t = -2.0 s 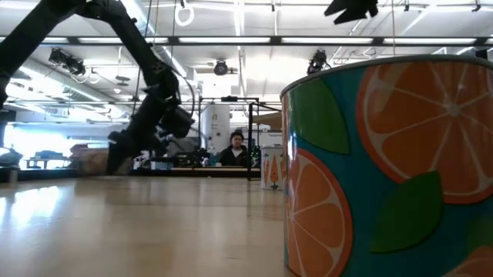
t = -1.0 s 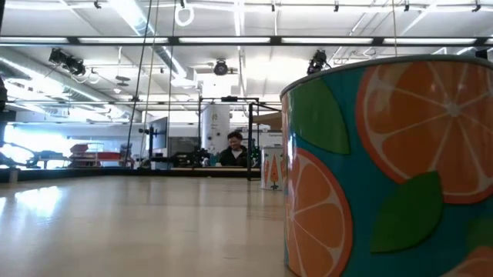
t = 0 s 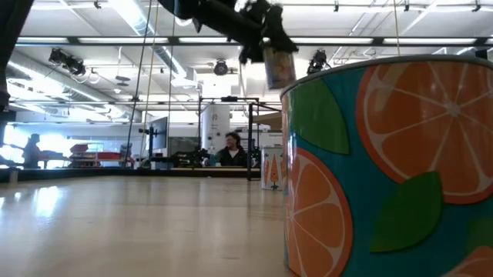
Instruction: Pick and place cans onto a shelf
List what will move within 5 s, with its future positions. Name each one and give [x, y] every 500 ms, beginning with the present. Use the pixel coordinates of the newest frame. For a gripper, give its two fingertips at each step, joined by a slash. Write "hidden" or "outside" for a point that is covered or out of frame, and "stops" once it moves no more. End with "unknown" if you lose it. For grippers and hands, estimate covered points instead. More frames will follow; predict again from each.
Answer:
peaches can: [280, 67] [276, 88] [280, 85] [278, 88] [277, 91] stops
robot's left gripper: [284, 61]/[297, 50] [281, 84]/[296, 75] [284, 80]/[300, 72] [282, 83]/[299, 75] [286, 68]/[304, 61] [252, 57]/[265, 48] [269, 87]/[276, 85] [275, 98]/[277, 97] [258, 95]/[259, 95] [265, 93]/[265, 93] [271, 88]/[271, 88]
robot's right gripper: outside outside outside outside outside outside/[303, 0] outside/[303, 1] outside outside/[300, 1] outside outside

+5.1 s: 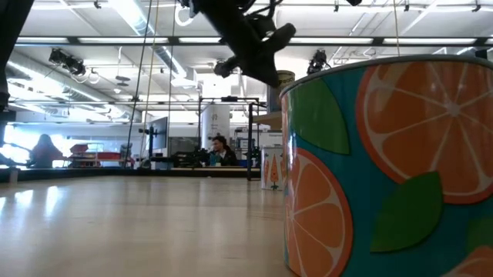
teal can with orange slices: [398, 174] [398, 174] [398, 174] [398, 174] [398, 174] [398, 174] [390, 174] [372, 163] [357, 135] [342, 107] [335, 95]
robot's left gripper: [277, 86]/[277, 86] [281, 82]/[282, 82] [285, 63]/[285, 63] outside outside outside outside outside outside outside [199, 4]/[207, 1]
robot's right gripper: outside outside outside outside outside outside/[282, 34] outside/[295, 170] [396, 132]/[287, 153] [291, 7]/[289, 30] [325, 78]/[335, 83] [330, 97]/[342, 104]

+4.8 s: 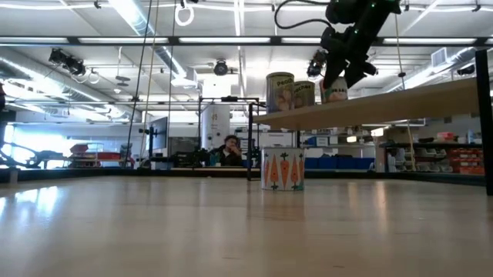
teal can with orange slices: [334, 91] [338, 102] stops
white carrot can: [283, 169] [283, 169] [283, 169] [283, 169] [283, 169] [283, 169] [285, 169] [286, 66] [305, 81] [320, 93] [321, 94]
robot's left gripper: [198, 1]/outside [197, 10]/[205, 8] [199, 12]/[207, 9] [206, 11]/[210, 6] [187, 10]/[188, 5] [185, 7]/[187, 1] [186, 7]/[189, 1] outside outside outside outside
robot's right gripper: [325, 88]/[338, 94] [331, 101]/[344, 107] [322, 88]/[336, 95] [292, 32]/[302, 46] [278, 80]/[285, 94] [278, 146]/[276, 149] [287, 166]/[282, 170] [282, 61]/[286, 76] [307, 79]/[322, 83] [310, 91]/[330, 94] [326, 74]/[343, 79]

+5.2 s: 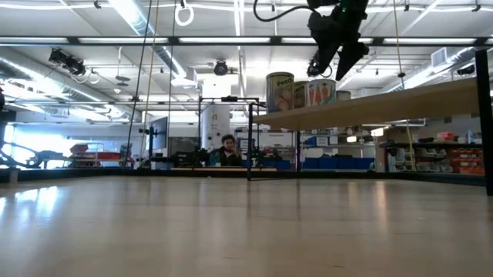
robot's right gripper: [322, 73]/[338, 80] [323, 91]/[337, 97] [321, 92]/[336, 99] [320, 91]/[334, 98] [315, 38]/[331, 54] outside outside outside outside outside [346, 7]/[355, 27]

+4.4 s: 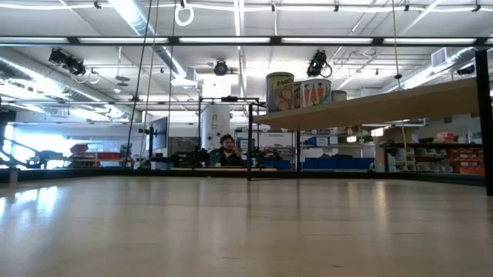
corn can: hidden hidden [357, 59] [378, 73] [377, 80] [375, 83] stops
robot's right gripper: outside outside/[360, 15] [336, 33]/[360, 45] [364, 67]/[395, 70] [362, 77]/[394, 78] [358, 78]/[393, 79] [344, 39]/[372, 51] outside outside outside outside

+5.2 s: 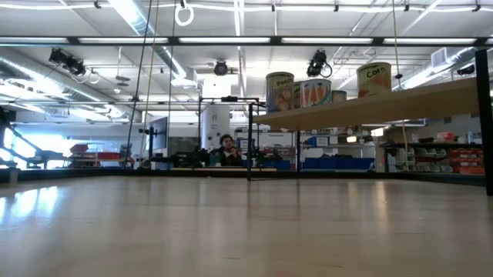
corn can: hidden hidden hidden [6, 140] [125, 144] [135, 145] [135, 145] [135, 145] [176, 107] [228, 59] [279, 12]
robot's left gripper: outside outside outside outside [121, 100]/[79, 96] [82, 49]/[63, 30] [97, 28]/[95, 4] [100, 29]/[93, 12] [128, 32]/[124, 23] [130, 32]/[137, 12] [140, 23]/outside
robot's right gripper: outside outside outside outside outside outside [106, 8]/[127, 54] [135, 62]/[143, 91] [138, 93]/[139, 107] [112, 112]/[121, 124] outside

